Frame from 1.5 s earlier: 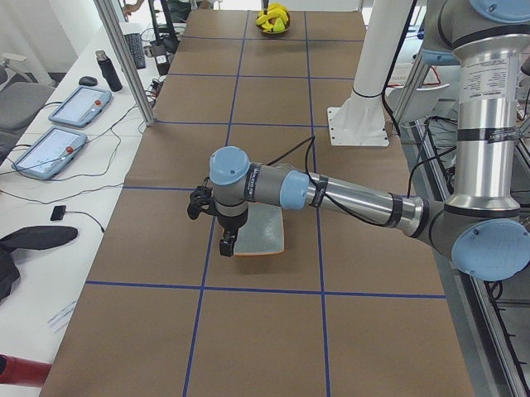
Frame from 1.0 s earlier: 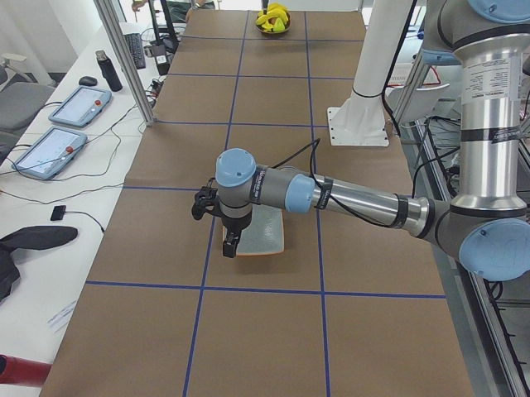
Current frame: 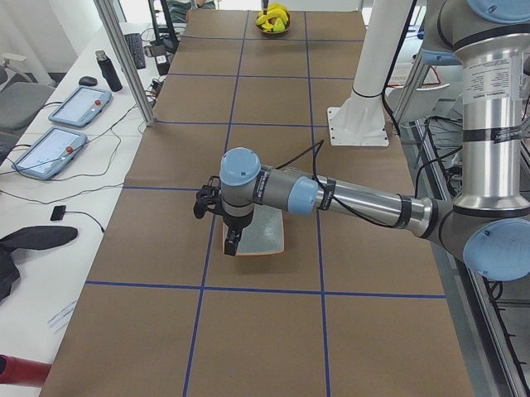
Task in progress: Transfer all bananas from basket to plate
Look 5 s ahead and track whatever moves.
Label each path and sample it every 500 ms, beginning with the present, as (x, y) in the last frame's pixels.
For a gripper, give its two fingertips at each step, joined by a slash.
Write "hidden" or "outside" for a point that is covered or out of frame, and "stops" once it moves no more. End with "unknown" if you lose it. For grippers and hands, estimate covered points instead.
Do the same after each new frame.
robot's left gripper: (232, 251)/(241, 225) (232, 250)/(240, 223) (231, 248)/(240, 221) (232, 248)/(240, 222) (233, 249)/(241, 222) (233, 249)/(241, 222) (233, 248)/(241, 221) (233, 247)/(240, 220) (233, 246)/(240, 219) (238, 241)/(244, 214) (239, 239)/(245, 212)

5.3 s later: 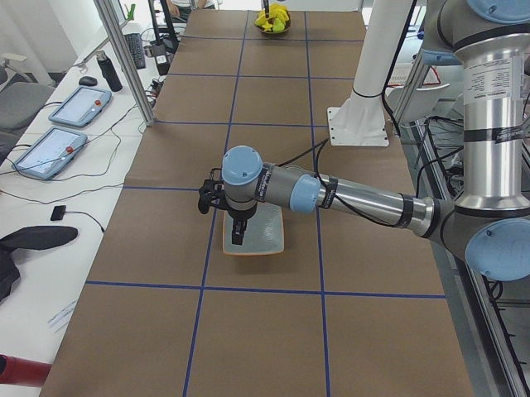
yellow banana: (268, 16) (268, 15) (264, 9) (261, 2) (254, 11) (248, 22) (250, 38) (252, 55) (255, 65) (258, 72) (254, 77)
robot's left gripper: (239, 239)/(245, 211) (239, 238)/(245, 210) (240, 237)/(245, 209) (237, 232)/(241, 205) (228, 214)/(230, 187) (221, 174)/(222, 148) (226, 136)/(227, 112) (238, 116)/(242, 94) (253, 105)/(258, 83) (256, 100)/(263, 78) (261, 93)/(265, 71)
robot's right gripper: (268, 17)/(268, 14) (267, 17)/(267, 13) (266, 8)/(265, 5) (259, 0)/outside (248, 4)/(249, 2) (245, 22)/(245, 19) (242, 42)/(243, 39) (245, 57)/(245, 54) (247, 66)/(248, 63) (250, 72)/(252, 69) (253, 74)/(254, 71)

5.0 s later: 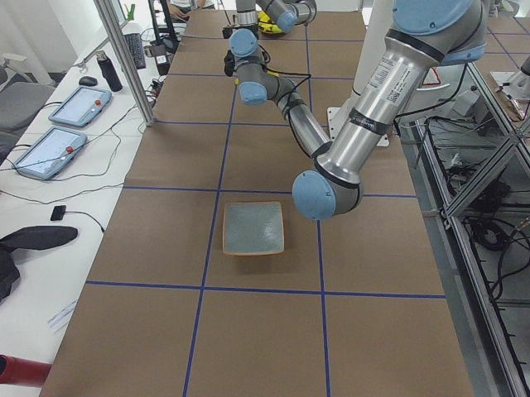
yellow banana: (254, 77) (254, 78) (254, 78) (254, 79) (255, 79) (255, 79) (256, 79) (256, 80) (257, 83) (257, 88) (246, 114)
robot's left gripper: (261, 93)/(266, 71) (267, 88)/(272, 66) (271, 87)/(276, 65) (273, 87)/(278, 65) (274, 87)/(279, 65) (273, 86)/(278, 65) (273, 85)/(278, 66) (275, 80)/(277, 70) (275, 81)/(277, 71) (276, 86)/(278, 76) (265, 114)/(265, 104)
robot's right gripper: (253, 74)/(254, 71) (253, 77)/(255, 74) (253, 77)/(255, 74) (253, 77)/(255, 74) (253, 76)/(255, 74) (254, 76)/(256, 73) (255, 75)/(256, 73) (256, 76)/(257, 73) (254, 73)/(256, 70) (249, 59)/(252, 57) (246, 46)/(251, 43)

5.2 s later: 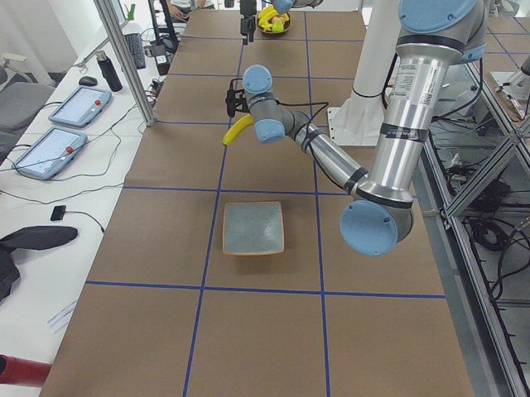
yellow banana: (242, 125) (238, 168) (236, 208) (241, 215) (246, 223) (249, 228) (248, 230) (250, 230) (254, 229) stops
robot's left gripper: (259, 126)/(259, 115) (251, 178)/(250, 167) (248, 212)/(248, 202) (257, 224)/(258, 214) (262, 229)/(265, 220) (264, 235)/(268, 226) (263, 238)/(268, 229) (261, 243)/(267, 234) (257, 246)/(268, 230) (256, 239)/(268, 221) (251, 215)/(258, 195)
robot's right gripper: (245, 45)/(251, 42) (243, 42)/(250, 38) (242, 42)/(249, 37) (243, 43)/(250, 37) (243, 43)/(250, 38) (243, 43)/(250, 37) (243, 43)/(250, 38) (243, 43)/(250, 38) (243, 43)/(250, 38) (243, 42)/(250, 37) (249, 36)/(256, 31)

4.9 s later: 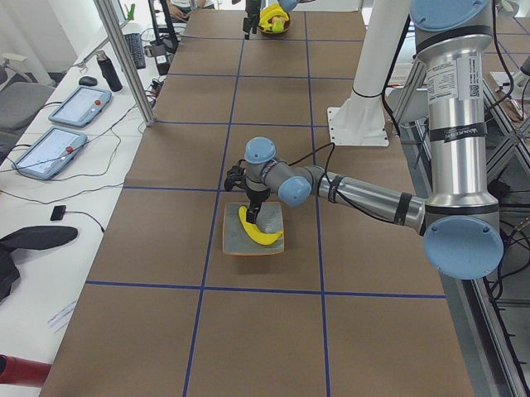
yellow banana: (276, 10) (276, 10) (276, 10) (276, 10) (276, 10) (275, 11) (274, 13) (272, 11) (270, 10) (265, 7) (254, 4)
robot's left gripper: (253, 221)/(262, 201) (248, 204)/(254, 183) (248, 202)/(253, 181) (247, 201)/(253, 180) (247, 200)/(253, 179) (247, 198)/(253, 178) (247, 197)/(253, 177) (248, 196)/(254, 175) (248, 195)/(254, 175) (248, 195)/(254, 174) (247, 183)/(252, 162)
robot's right gripper: (248, 39)/(254, 33) (254, 24)/(259, 17) (265, 12)/(268, 6) (278, 10)/(281, 3) (282, 13)/(285, 6) (282, 15)/(286, 8) (283, 16)/(286, 10) (284, 16)/(285, 12) (282, 15)/(283, 12) (278, 6)/(279, 4) (269, 2)/outside

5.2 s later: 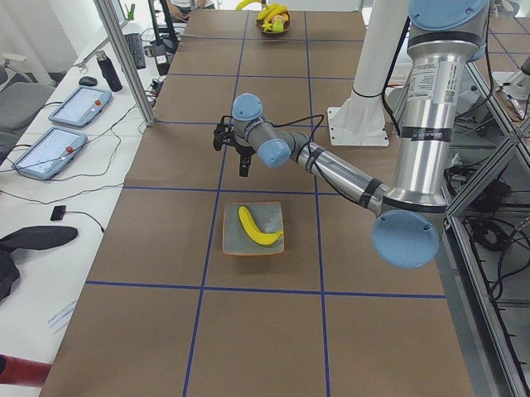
yellow banana: (250, 3) (248, 23) (246, 44) (244, 60) (241, 64) (237, 63) (236, 61) (236, 61) (236, 62) stops
robot's left gripper: (245, 174)/(249, 153) (238, 145)/(238, 123) (237, 114)/(233, 93) (240, 86)/(235, 66) (238, 73)/(232, 55) (236, 72)/(228, 53) (239, 70)/(230, 52) (239, 69)/(230, 52) (238, 68)/(230, 51) (237, 64)/(233, 57) (237, 65)/(234, 58)
robot's right gripper: (264, 4)/(265, 2) (250, 17)/(252, 16) (248, 45)/(250, 45) (255, 61)/(256, 60) (257, 62)/(259, 61) (256, 61)/(258, 61) (254, 61)/(256, 61) (256, 59)/(258, 59) (257, 59)/(259, 59) (258, 59)/(260, 59) (257, 53)/(262, 55)

